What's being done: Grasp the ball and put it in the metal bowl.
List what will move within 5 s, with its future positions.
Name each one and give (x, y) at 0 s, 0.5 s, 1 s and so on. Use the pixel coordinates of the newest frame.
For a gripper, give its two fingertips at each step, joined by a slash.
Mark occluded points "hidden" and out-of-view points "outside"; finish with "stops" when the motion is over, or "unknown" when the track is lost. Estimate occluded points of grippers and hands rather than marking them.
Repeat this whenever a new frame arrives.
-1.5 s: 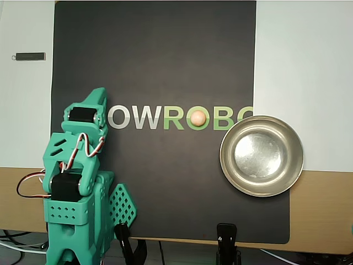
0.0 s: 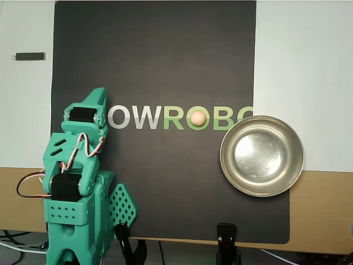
teal robot gripper: (102, 89)/(105, 91) (102, 89)/(105, 91) (102, 89)/(105, 91) (102, 89)/(105, 91) (102, 89)/(105, 91) (101, 94)/(104, 97) (100, 99)/(102, 103) (105, 101)/(108, 106) (121, 100)/(125, 105) (130, 98)/(135, 102) (133, 99)/(138, 102)

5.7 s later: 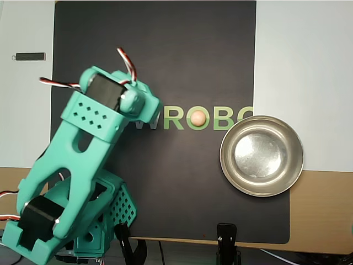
teal robot gripper: (145, 110)/(149, 113) (158, 119)/(163, 122) (165, 123)/(169, 126) (163, 122)/(173, 128) (157, 114)/(176, 125) (158, 108)/(180, 121) (159, 109)/(181, 122) (160, 109)/(182, 123) (163, 108)/(185, 122) (168, 110)/(190, 124) (180, 110)/(201, 125)

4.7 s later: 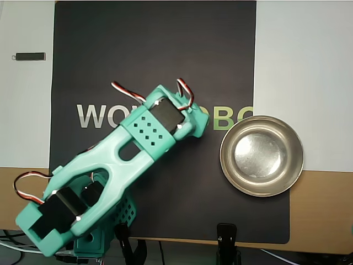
teal robot gripper: (171, 111)/(192, 125) (186, 110)/(206, 125) (185, 109)/(205, 125) (184, 109)/(204, 124) (184, 109)/(203, 123) (185, 108)/(204, 123) (188, 109)/(204, 123) (192, 113)/(204, 123) (192, 113)/(204, 123) (192, 110)/(204, 120) (197, 106)/(208, 118)

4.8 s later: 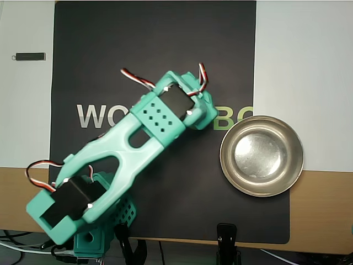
teal robot gripper: (191, 105)/(205, 116) (204, 107)/(214, 120) (217, 109)/(223, 125) (233, 113)/(235, 130) (260, 122)/(258, 140) (271, 132)/(268, 150) (271, 136)/(268, 154) (273, 140)/(269, 157) (274, 143)/(270, 160) stops

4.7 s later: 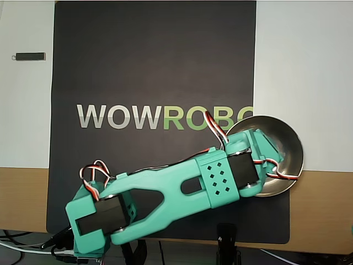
teal robot gripper: (274, 143)/(270, 160) (274, 143)/(270, 160) (274, 143)/(270, 160) (274, 143)/(270, 160) (274, 143)/(270, 160) (275, 141)/(270, 160) (276, 140)/(270, 160) (272, 153)/(270, 160) (272, 154)/(270, 160) (265, 147)/(264, 152) (235, 120)/(235, 125)

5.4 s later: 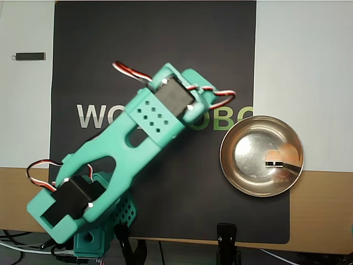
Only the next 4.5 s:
teal robot gripper: (197, 95)/(200, 99) (155, 81)/(157, 85) (117, 70)/(120, 74) (93, 66)/(95, 70) (88, 60)/(90, 64) (92, 62)/(94, 66) (96, 68)/(98, 71) (99, 74)/(101, 77) (100, 80)/(103, 83) (102, 86)/(104, 89)

